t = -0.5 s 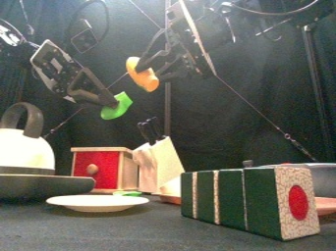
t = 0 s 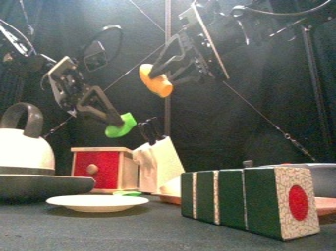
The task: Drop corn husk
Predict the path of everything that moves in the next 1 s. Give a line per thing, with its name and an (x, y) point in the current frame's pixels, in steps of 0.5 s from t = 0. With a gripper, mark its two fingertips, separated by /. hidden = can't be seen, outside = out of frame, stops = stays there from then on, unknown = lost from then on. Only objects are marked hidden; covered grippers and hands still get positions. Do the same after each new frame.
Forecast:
green toy corn husk: (121, 126) (128, 185) (125, 197)
left gripper: (122, 124)/(119, 126) (132, 162)/(128, 165) (131, 157)/(127, 160)

